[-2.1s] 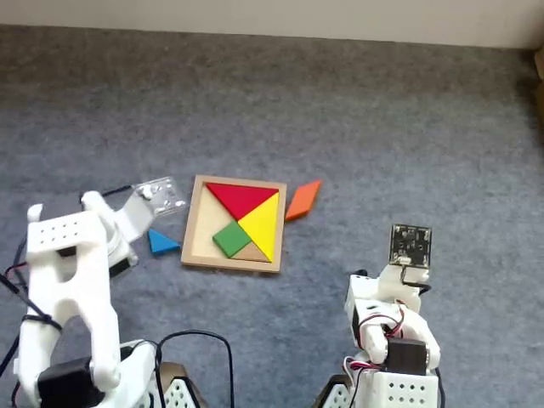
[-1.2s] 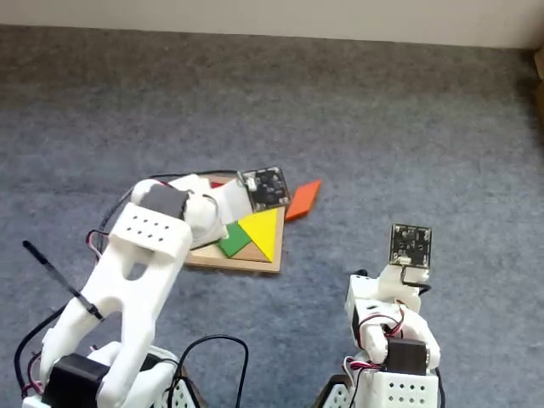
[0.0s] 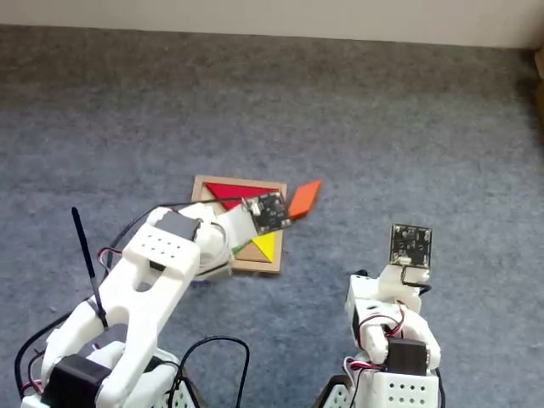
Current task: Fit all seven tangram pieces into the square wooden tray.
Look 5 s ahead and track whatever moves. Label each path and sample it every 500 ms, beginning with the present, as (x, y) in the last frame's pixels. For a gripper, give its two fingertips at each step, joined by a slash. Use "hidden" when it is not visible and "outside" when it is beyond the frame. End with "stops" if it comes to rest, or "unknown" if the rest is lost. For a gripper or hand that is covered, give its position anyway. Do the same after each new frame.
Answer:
purple triangle: hidden (201, 273) (207, 269) (208, 262) (210, 250) stops
left gripper: (193, 250)/(200, 270) (187, 259)/(196, 280) (187, 260)/(201, 281) (190, 254)/(206, 275) (191, 243)/(207, 262) (185, 240)/(201, 256) (175, 238)/(190, 251) (167, 237)/(182, 247) (171, 238)/(183, 247) (178, 233)/(188, 241) (182, 229)/(190, 237)

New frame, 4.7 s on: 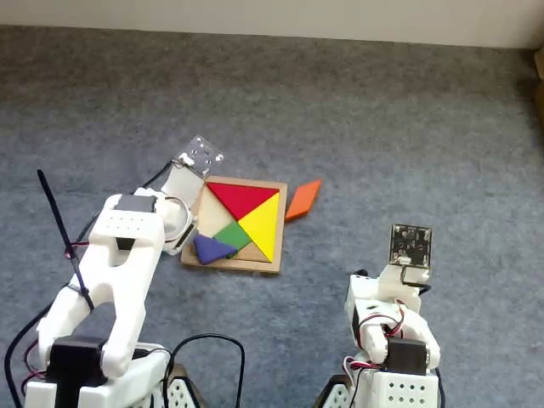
purple triangle: (212, 249) (211, 248) (217, 244) (223, 240) (222, 239) (223, 238) (215, 233) stops
left gripper: (181, 231)/(190, 239) (182, 227)/(190, 235) (188, 230)/(197, 238) (195, 234)/(203, 241) (190, 221)/(199, 229) (217, 234)/(226, 242) (202, 235)/(212, 243) (199, 233)/(209, 242) (202, 232)/(212, 241) (201, 238)/(210, 247) (202, 223)/(212, 231)

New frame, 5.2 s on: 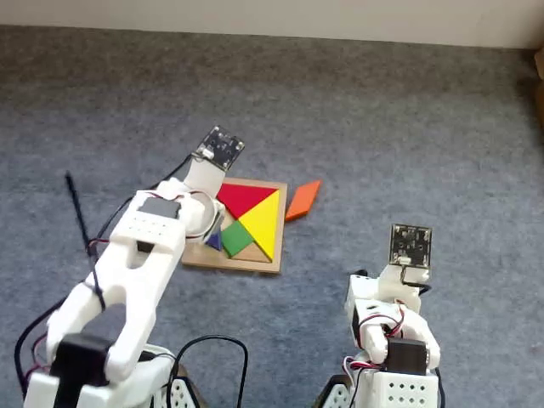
left gripper: (204, 218)/(213, 227) (199, 230)/(209, 239) (176, 236)/(196, 242) (152, 242)/(182, 245) (144, 244)/(178, 242) (141, 243)/(177, 238) (134, 241)/(174, 235) (144, 248)/(182, 242) (144, 251)/(182, 243) (150, 250)/(171, 242) (181, 238)/(201, 238)

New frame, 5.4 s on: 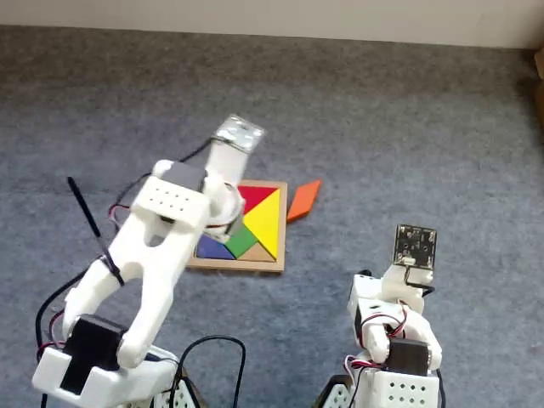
small blue triangle: hidden (252, 272) (252, 275) (254, 273) (255, 272) (257, 270) hidden hidden hidden hidden (223, 223)
left gripper: (207, 228)/(225, 234) (238, 237)/(258, 244) (253, 267)/(267, 284) (251, 265)/(264, 282) (249, 264)/(262, 281) (246, 262)/(259, 280) (226, 248)/(241, 261) (206, 234)/(223, 243) (198, 228)/(217, 232) (206, 225)/(230, 226) (210, 215)/(241, 213)

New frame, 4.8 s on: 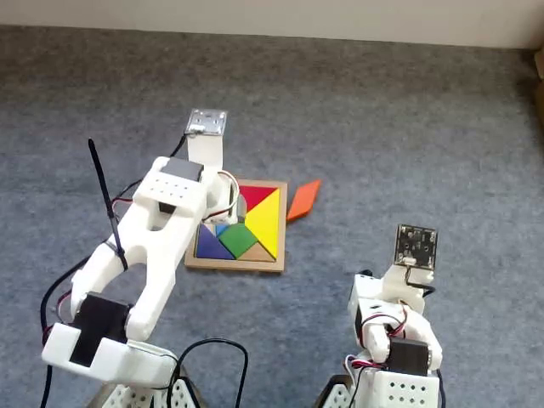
left gripper: (210, 216)/(241, 216) (209, 216)/(234, 216) (209, 218)/(224, 220) (212, 222)/(223, 226) (218, 219)/(230, 224) (218, 219)/(230, 224) (218, 220)/(230, 224) (211, 223)/(220, 226) (136, 228)/(149, 229) (122, 282)/(133, 280) (124, 290)/(135, 288)
right gripper: (376, 308)/(387, 309) (376, 308)/(387, 309) (376, 308)/(387, 309) (376, 308)/(387, 309) (376, 308)/(387, 309) (376, 308)/(387, 309) (376, 308)/(387, 309) (376, 308)/(387, 309) (376, 308)/(387, 309) (370, 308)/(381, 309) (348, 261)/(360, 261)

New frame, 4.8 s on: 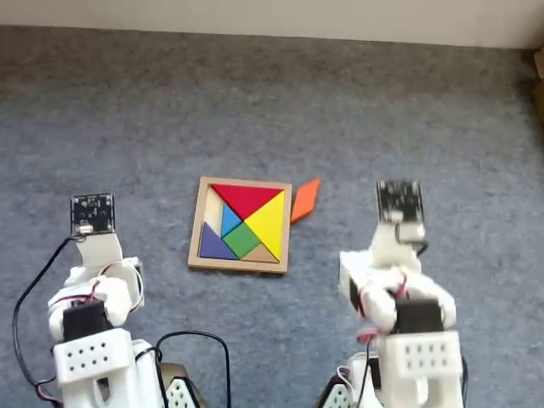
orange parallelogram: (305, 201) (305, 201) (305, 201) (304, 203) (304, 206) (300, 214) (271, 220) (247, 226) (236, 231) (232, 231) (223, 228)
right gripper: (365, 286)/(376, 286) (322, 222)/(336, 222) (303, 196)/(327, 198) (294, 199)/(321, 204) (294, 200)/(317, 203) (294, 208)/(310, 208) (264, 216)/(280, 212) (238, 224)/(255, 218) (227, 235)/(244, 226) (229, 238)/(245, 227) (220, 234)/(236, 223)

